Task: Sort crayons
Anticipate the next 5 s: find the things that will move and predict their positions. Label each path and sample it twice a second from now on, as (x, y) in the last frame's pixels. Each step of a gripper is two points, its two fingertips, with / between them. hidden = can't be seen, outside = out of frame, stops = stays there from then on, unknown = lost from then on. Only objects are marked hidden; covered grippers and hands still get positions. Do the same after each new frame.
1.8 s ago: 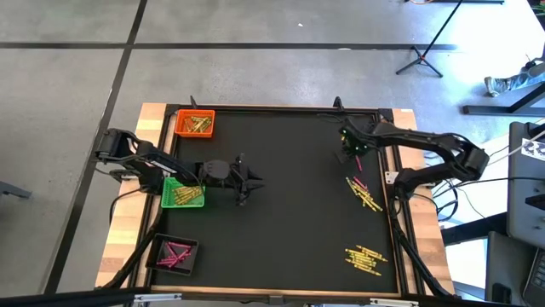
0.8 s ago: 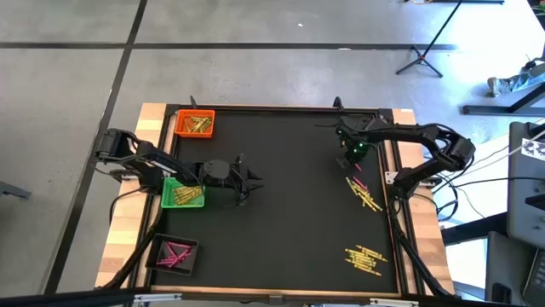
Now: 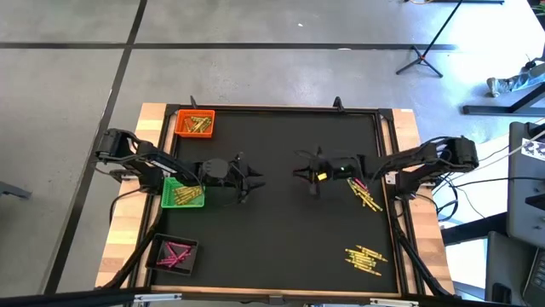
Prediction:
pink crayon: hidden (278, 182) (272, 185) (267, 190) (255, 199) hidden hidden hidden hidden (176, 252) (176, 252)
left gripper: (264, 175)/(266, 183) (267, 180)/(269, 190) (273, 185)/(277, 196) (270, 190)/(272, 194) (255, 200)/(255, 203) (214, 241)/(212, 243) (178, 257)/(176, 259) (181, 256)/(177, 259) (188, 252)/(182, 257) (239, 217)/(236, 224) (258, 193)/(258, 200)
right gripper: (293, 175)/(293, 171) (277, 183)/(278, 179) (271, 186)/(272, 184) (273, 191)/(273, 187) (283, 198)/(280, 189) (284, 200)/(280, 192) (284, 200)/(280, 192) (284, 200)/(280, 192) (285, 200)/(281, 191) (303, 189)/(301, 181) (336, 185)/(339, 176)

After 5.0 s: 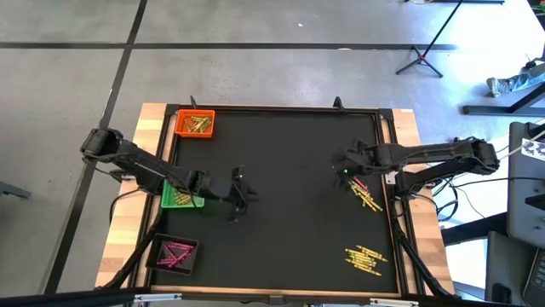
pink crayon: (359, 182) (359, 182) (360, 183) (361, 185) (361, 185) (361, 185) (361, 185) hidden hidden (274, 194) (272, 195)
yellow-green crayon: (352, 186) (352, 186) (352, 186) (348, 189) (337, 197) (328, 204) (319, 211) (313, 217) (307, 222) (301, 227) (296, 231)
left gripper: (258, 194)/(258, 200) (258, 188)/(259, 195) (259, 192)/(259, 198) (259, 193)/(259, 199) (259, 192)/(260, 199) (260, 192)/(260, 199) (260, 192)/(260, 199) (260, 190)/(261, 199) (261, 188)/(262, 199) (271, 194)/(272, 203) (272, 195)/(274, 200)
right gripper: (336, 185)/(337, 177) (349, 179)/(356, 173) (353, 185)/(360, 179) (355, 187)/(362, 183) (357, 187)/(362, 184) (358, 187)/(361, 184) (358, 187)/(361, 184) (321, 188)/(323, 185) (284, 189)/(284, 186) (272, 196)/(273, 193) (271, 197)/(272, 194)

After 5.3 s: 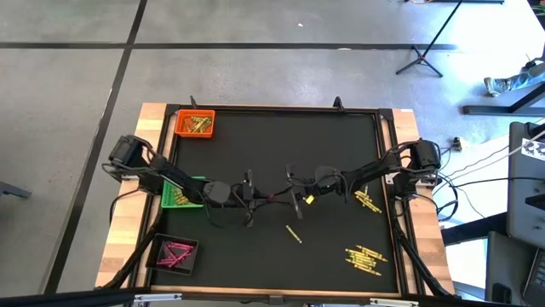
pink crayon: (270, 197) (238, 216) hidden hidden (177, 257) hidden hidden (176, 257) stops
yellow-green crayon: (294, 234) (290, 237) (289, 239) (287, 240) (286, 240) (286, 240) (286, 240) (286, 240) (286, 240) (287, 240) (270, 231)
left gripper: (271, 197)/(272, 200) (238, 214)/(238, 217) (200, 239)/(199, 242) (174, 256)/(171, 259) (177, 255)/(171, 260) (181, 253)/(175, 259) (215, 236)/(213, 244) (248, 231)/(247, 240) (278, 235)/(276, 244) (286, 235)/(286, 245) (269, 227)/(269, 234)
right gripper: (272, 201)/(272, 195) (282, 214)/(275, 204) (283, 210)/(276, 201) (284, 207)/(277, 199) (284, 207)/(277, 199) (283, 207)/(277, 199) (284, 228)/(280, 218) (291, 243)/(288, 234) stops

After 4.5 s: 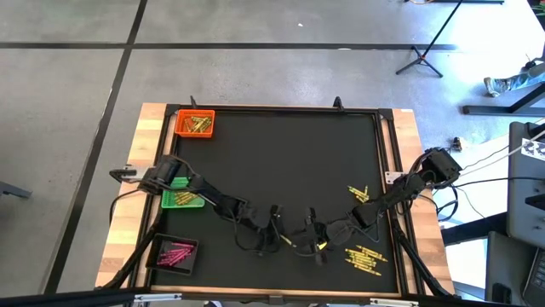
yellow-green crayon: (287, 240) (270, 231) (253, 221) (236, 211) hidden hidden hidden hidden hidden (198, 125) (198, 125)
left gripper: (286, 235)/(286, 245) (269, 227)/(269, 234) (251, 218)/(251, 224) (233, 210)/(233, 213) (221, 174)/(221, 178) (209, 138)/(210, 141) (201, 126)/(202, 128) (215, 128)/(216, 132) (234, 133)/(235, 139) (253, 138)/(255, 146) (255, 153)/(255, 160)
right gripper: (293, 244)/(290, 235) (293, 244)/(290, 235) (294, 245)/(291, 236) (295, 246)/(291, 237) (295, 239)/(294, 230) (295, 226)/(294, 217) (291, 218)/(289, 209) (297, 208)/(296, 199) (306, 198)/(306, 189) (316, 188)/(317, 179) (345, 190)/(351, 183)

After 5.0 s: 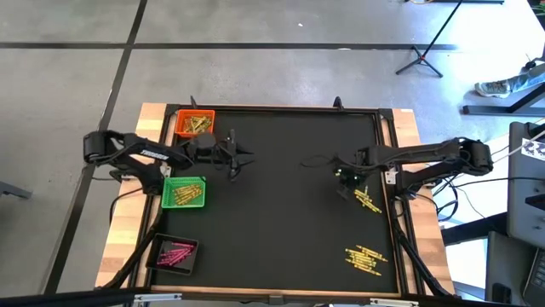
yellow-green crayon: (359, 192) (359, 192) (359, 192) (355, 189) (328, 178) (302, 168) (280, 159) (279, 157) (278, 155) hidden hidden
left gripper: (255, 153)/(255, 160) (257, 154)/(259, 161) (260, 154)/(261, 162) (262, 154)/(263, 163) (269, 156)/(270, 165) (276, 158)/(277, 168) (281, 159)/(282, 169) (280, 158)/(281, 164) (272, 154)/(273, 157) (237, 139)/(238, 142) (201, 125)/(203, 127)
right gripper: (345, 190)/(351, 183) (351, 193)/(357, 186) (356, 194)/(361, 189) (352, 191)/(355, 187) (326, 181)/(328, 177) (300, 171)/(301, 167) (279, 163)/(279, 159) (280, 164)/(280, 158) (282, 166)/(282, 158) (288, 169)/(288, 161) (294, 171)/(295, 164)

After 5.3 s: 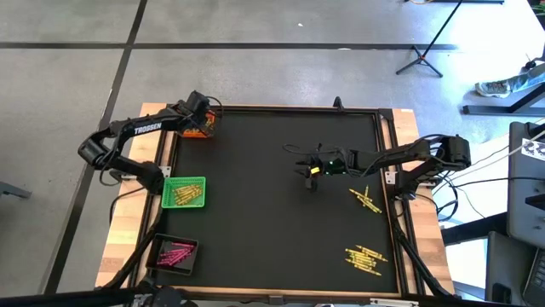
yellow-green crayon: (359, 194) (359, 194) (359, 194) (359, 194) (359, 194) (359, 194) (360, 194) (353, 185) (317, 169) (302, 164) (290, 162)
left gripper: (199, 125)/(201, 127) (198, 122)/(203, 128) (232, 121)/(235, 128) (257, 144)/(258, 150) (268, 154)/(268, 161) (269, 157)/(269, 164) (269, 157)/(269, 164) (269, 156)/(269, 163) (270, 152)/(271, 161) (270, 150)/(272, 161) (273, 152)/(275, 163)
right gripper: (294, 171)/(295, 164) (294, 171)/(295, 164) (309, 171)/(310, 164) (336, 184)/(340, 177) (351, 192)/(356, 186) (356, 197)/(361, 191) (358, 195)/(360, 192) (349, 185)/(351, 181) (315, 169)/(316, 166) (299, 163)/(300, 160) (288, 162)/(289, 159)

